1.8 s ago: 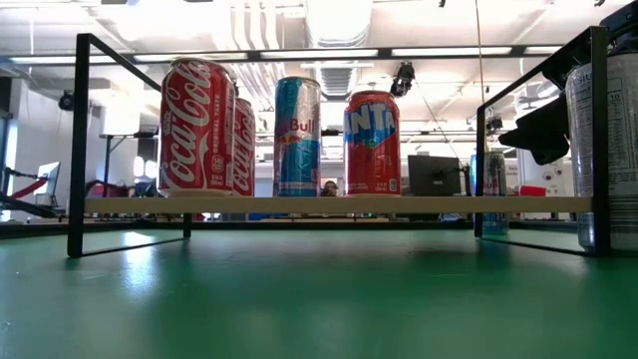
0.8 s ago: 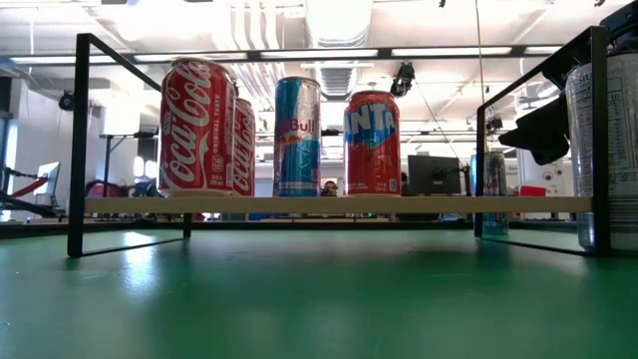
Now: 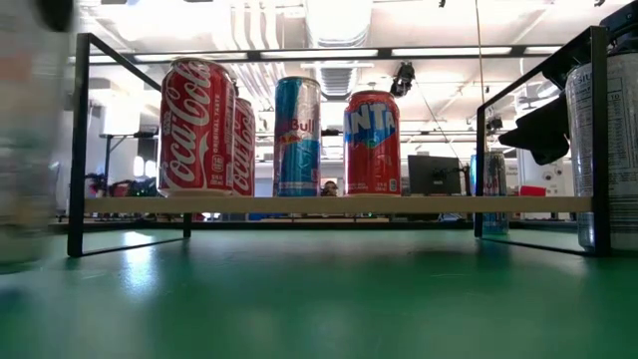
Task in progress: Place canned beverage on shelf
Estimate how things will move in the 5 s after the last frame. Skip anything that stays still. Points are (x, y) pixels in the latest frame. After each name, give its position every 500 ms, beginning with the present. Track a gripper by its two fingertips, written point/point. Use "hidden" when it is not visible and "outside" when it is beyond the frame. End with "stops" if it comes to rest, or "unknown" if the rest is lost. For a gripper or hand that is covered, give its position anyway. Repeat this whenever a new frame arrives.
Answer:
white Celsius Tropical Vibe can: (12, 124) (112, 125) (211, 126) (223, 127) (218, 128) stops
left gripper: (0, 35)/(58, 31) (83, 48)/(159, 50) (166, 61)/(260, 69) (173, 80)/(272, 73) (166, 92)/(265, 73) outside (101, 32)/(124, 4) (132, 56)/(152, 30) (137, 85)/(153, 62) (149, 89)/(155, 65) (151, 95)/(152, 71)

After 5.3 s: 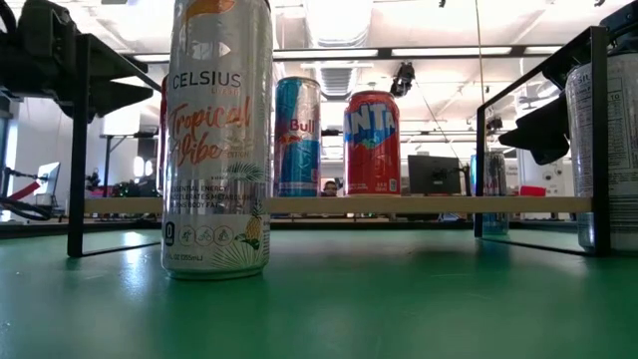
right gripper: (515, 123)/(498, 140) (515, 123)/(498, 140) (511, 131)/(495, 134) (515, 120)/(511, 126) (518, 109)/(526, 119) (521, 98)/(541, 112) (538, 102)/(545, 100) (530, 78)/(550, 90) (501, 67)/(527, 76) (475, 63)/(502, 72) (451, 67)/(479, 75)

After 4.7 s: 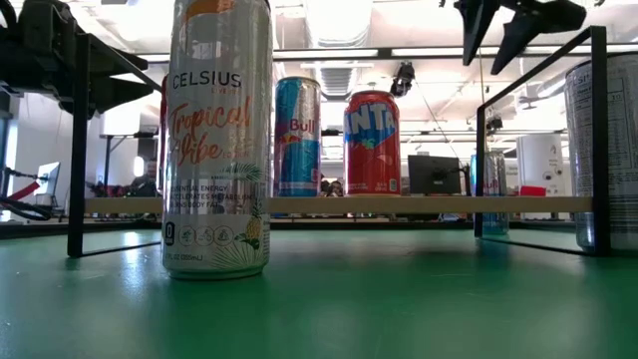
right gripper: (465, 65)/(492, 74) (443, 68)/(470, 76) (435, 56)/(459, 65) (459, 39)/(481, 49) (494, 45)/(521, 53) (496, 47)/(524, 55) (485, 65)/(515, 69) (480, 71)/(509, 73) (482, 84)/(511, 82) (468, 111)/(496, 109) (465, 131)/(496, 130)

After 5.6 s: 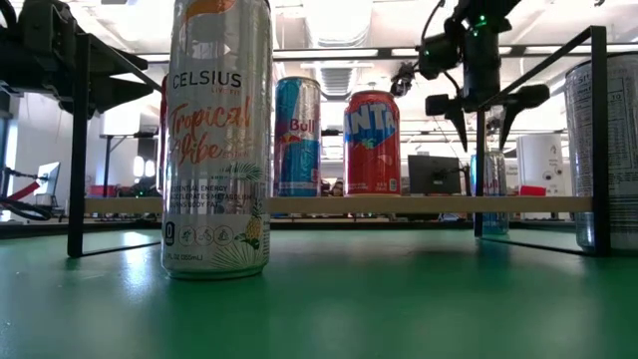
blue and silver Red Bull can: (489, 193) (491, 193) (491, 193) (491, 193) (491, 193) (488, 193) (464, 167) (445, 143) (437, 125) (447, 112) (451, 106)
right gripper: (467, 153)/(501, 151) (469, 157)/(502, 153) (465, 147)/(500, 145) (471, 151)/(511, 148) (469, 161)/(509, 158) (470, 171)/(504, 168) (450, 143)/(483, 143) (434, 117)/(467, 120) (428, 94)/(460, 101) (437, 75)/(469, 84) (438, 64)/(472, 71)

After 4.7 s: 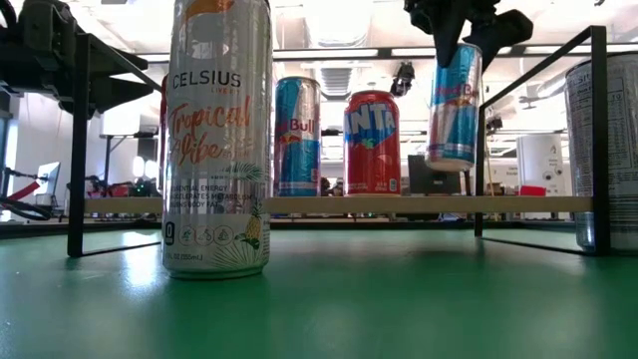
blue and silver Red Bull can: (455, 108) (448, 105) (442, 102) (405, 107) (371, 112) (351, 113) (341, 122) stops
right gripper: (444, 68)/(477, 78) (435, 61)/(469, 66) (426, 55)/(462, 54) (389, 58)/(426, 60) (358, 61)/(394, 66) (342, 63)/(376, 68) (334, 71)/(368, 78) (334, 62)/(372, 84) (330, 4)/(383, 27) (324, 27)/(382, 49) (318, 50)/(382, 72)

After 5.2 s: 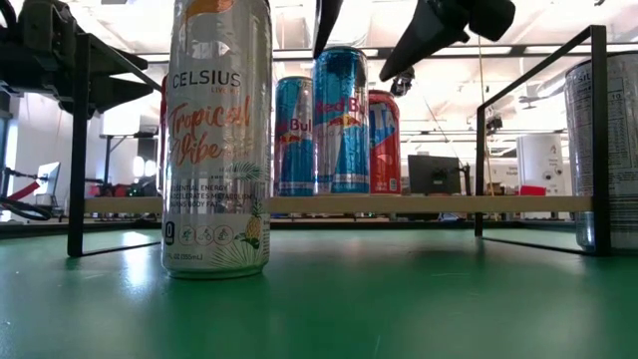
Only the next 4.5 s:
blue and silver Red Bull can: (341, 122) (341, 122) (341, 122) (327, 119) (311, 118) (299, 118) stops
right gripper: (315, 59)/(382, 81) (308, 76)/(376, 94) (301, 93)/(370, 107) (301, 92)/(356, 102) (283, 91)/(339, 101) (271, 91)/(327, 102) (260, 92)/(319, 104) (253, 92)/(325, 108) outside outside

